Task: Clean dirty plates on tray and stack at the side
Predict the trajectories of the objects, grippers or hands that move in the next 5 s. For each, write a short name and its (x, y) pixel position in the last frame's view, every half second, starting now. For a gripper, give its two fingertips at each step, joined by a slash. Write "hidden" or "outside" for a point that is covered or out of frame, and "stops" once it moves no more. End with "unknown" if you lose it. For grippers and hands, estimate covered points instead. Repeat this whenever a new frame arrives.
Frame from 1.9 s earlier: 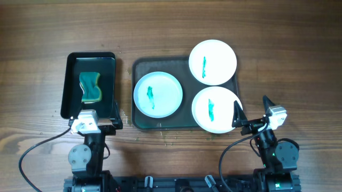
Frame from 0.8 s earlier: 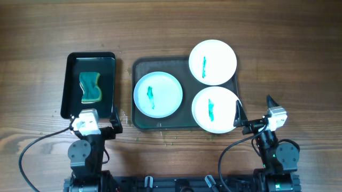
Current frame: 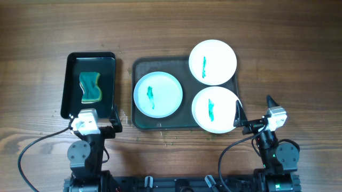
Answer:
green and yellow sponge: (90, 87) (90, 87) (90, 87) (90, 87) (90, 87) (91, 89) (89, 86) (98, 82) (141, 86) (157, 89) (156, 93)
robot's left gripper: (84, 108)/(112, 105) (77, 105)/(108, 102) (94, 85)/(121, 80) (80, 88)/(108, 79) (72, 95)/(97, 84) (79, 87)/(97, 83) (91, 88)/(91, 88) (87, 77)/(87, 77) (143, 81)/(143, 81) (166, 87)/(166, 87) (158, 95)/(158, 94)
robot's right gripper: (238, 101)/(267, 96) (235, 90)/(263, 83) (219, 76)/(236, 77) (180, 91)/(187, 90) (178, 93)/(178, 93) (178, 93)/(178, 93) (178, 93)/(178, 93) (177, 92)/(178, 92) (182, 89)/(182, 89) stops

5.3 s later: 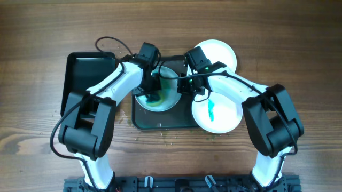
green and yellow sponge: (154, 96) (147, 90) (140, 84) (130, 77) (124, 72) (127, 70) (138, 71) (138, 71) (141, 72) (141, 72) (144, 77)
pale blue plate: (158, 89) (157, 89) (157, 89) (165, 79) (172, 73) (169, 83) (264, 74) (267, 85) stops
white plate: (217, 110) (217, 110) (217, 110) (217, 110) (217, 110) (217, 110) (217, 110) (217, 110) (217, 110) (200, 104) (167, 91)
robot's left gripper: (152, 92)/(152, 92) (161, 89)/(161, 89) (140, 93)/(140, 93) (122, 66)/(122, 66) (122, 66)/(122, 66) (126, 64)/(126, 64) (138, 63)/(138, 63) (138, 64)/(138, 64) (141, 64)/(141, 64) (141, 64)/(141, 64) (143, 67)/(143, 67)
robot's right gripper: (180, 90)/(180, 90) (181, 90)/(181, 90) (180, 90)/(180, 90) (189, 77)/(189, 76) (192, 64)/(192, 64) (187, 73)/(187, 73) (288, 84)/(288, 84) (270, 99)/(279, 107) (241, 108)/(246, 109) (218, 102)/(218, 102) (188, 93)/(189, 93)

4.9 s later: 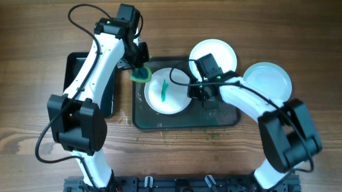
green and yellow sponge: (141, 73) (157, 95) (163, 96) (159, 96) (159, 95) (155, 93) (153, 96) (156, 96) (157, 92) (146, 85) (137, 78)
white plate: (168, 91) (164, 92) (163, 91) (163, 92) (162, 93) (161, 92) (160, 92) (158, 93) (158, 91) (165, 90) (180, 83)
robot's left gripper: (141, 65)/(141, 65) (160, 90)/(160, 90) (169, 92)/(169, 92) (154, 91)/(154, 91) (158, 89)/(158, 89) (157, 95)/(157, 95) (146, 88)/(146, 88) (169, 88)/(169, 88) (167, 90)/(167, 90) (140, 75)/(140, 75) (135, 71)/(135, 71)
robot's right gripper: (191, 93)/(191, 93) (187, 94)/(187, 94) (187, 94)/(187, 94) (185, 94)/(185, 94) (185, 94)/(185, 94) (184, 95)/(184, 95) (182, 95)/(183, 95) (183, 94)/(183, 94) (181, 95)/(181, 95) (181, 95)/(182, 95) (208, 87)/(208, 87)

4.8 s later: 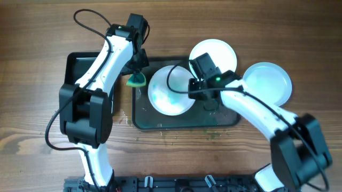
green and yellow sponge: (136, 78) (137, 78) (137, 78) (137, 78) (137, 78) (137, 78) (137, 78) (143, 79) (166, 82) (165, 90) (167, 92)
white plate: (172, 90) (192, 73) (225, 65) (262, 80) (268, 84) stops
white plate: (213, 62) (213, 62) (213, 62) (213, 62) (213, 62) (206, 70) (198, 79) (189, 86) (180, 82) (175, 86) (174, 87)
robot's left gripper: (134, 71)/(135, 71) (136, 71)/(136, 71) (136, 71)/(136, 71) (136, 71)/(136, 71) (136, 71)/(136, 71) (136, 71)/(136, 71) (136, 71)/(136, 71) (136, 71)/(136, 71) (170, 76)/(170, 76) (179, 90)/(179, 90) (171, 83)/(171, 83)
robot's right gripper: (196, 91)/(196, 91) (212, 78)/(212, 78) (227, 76)/(227, 76) (293, 97)/(293, 97) (272, 78)/(280, 84) (226, 78)/(230, 81) (208, 95)/(216, 96) (209, 82)/(209, 82) (199, 89)/(199, 89) stops

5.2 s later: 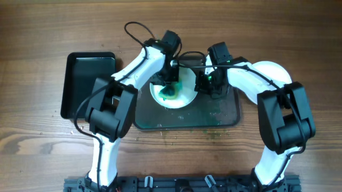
green and yellow sponge: (169, 91) (163, 93) (166, 96) (168, 96) (165, 85) (173, 102) (171, 95) (153, 81) (145, 78) stops
white plate: (174, 86) (174, 87) (174, 88) (175, 88) (175, 85) (173, 89) (174, 84) (182, 81) (203, 72) (212, 66) (224, 71)
robot's left gripper: (170, 85)/(170, 85) (174, 85)/(174, 85) (163, 90)/(163, 90) (170, 90)/(170, 90) (164, 80)/(164, 80) (177, 99)/(177, 99) (172, 90)/(172, 90) (143, 66)/(143, 66) (143, 70)/(143, 70) stops
robot's right gripper: (196, 90)/(196, 90) (196, 91)/(196, 91) (196, 91)/(196, 91) (196, 91)/(197, 91) (197, 90)/(197, 90) (195, 91)/(195, 91) (196, 90)/(196, 90) (197, 91)/(197, 91) (234, 74)/(234, 73) (239, 64)/(239, 64) (230, 80)/(230, 80)

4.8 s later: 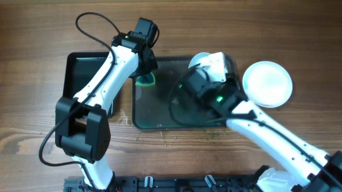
green and yellow sponge: (145, 78) (146, 77) (146, 77) (111, 80) (104, 83) (98, 87) (94, 89) stops
white plate: (207, 71) (249, 70) (267, 83) stops
robot's left gripper: (143, 70)/(143, 70) (143, 69)/(143, 69) (143, 69)/(143, 69) (111, 72)/(111, 72) (81, 92)/(105, 86) (76, 70)/(103, 62) (76, 70)/(103, 62) (76, 70)/(103, 62) (76, 70)/(103, 62) (71, 85)/(100, 78) (84, 105)/(111, 101)
robot's right gripper: (228, 75)/(228, 75) (274, 79)/(274, 79) (290, 91)/(297, 98) (246, 70)/(260, 75) (238, 71)/(255, 75) (254, 71)/(286, 70) (247, 68)/(281, 60) (229, 106)/(257, 95) stops

